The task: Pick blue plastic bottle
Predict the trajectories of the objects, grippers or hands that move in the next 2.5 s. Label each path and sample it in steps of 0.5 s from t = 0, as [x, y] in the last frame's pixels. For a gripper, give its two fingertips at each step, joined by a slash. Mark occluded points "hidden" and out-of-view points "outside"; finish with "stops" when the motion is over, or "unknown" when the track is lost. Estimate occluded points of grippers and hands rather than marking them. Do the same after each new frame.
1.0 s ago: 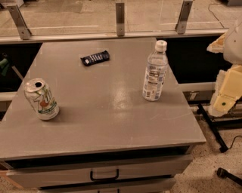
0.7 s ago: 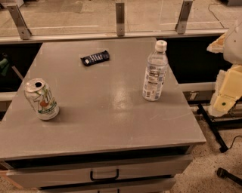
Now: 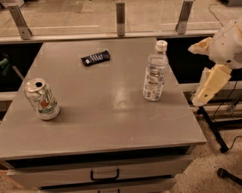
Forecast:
clear plastic bottle with white cap: [155, 72] [155, 72] [155, 72] [155, 72] [152, 66] [149, 59]
robot gripper: [189, 49]/[195, 103] [176, 51]/[180, 100] [166, 55]/[169, 99] [157, 61]/[153, 89] [151, 58]/[144, 79] [148, 54]/[141, 72]

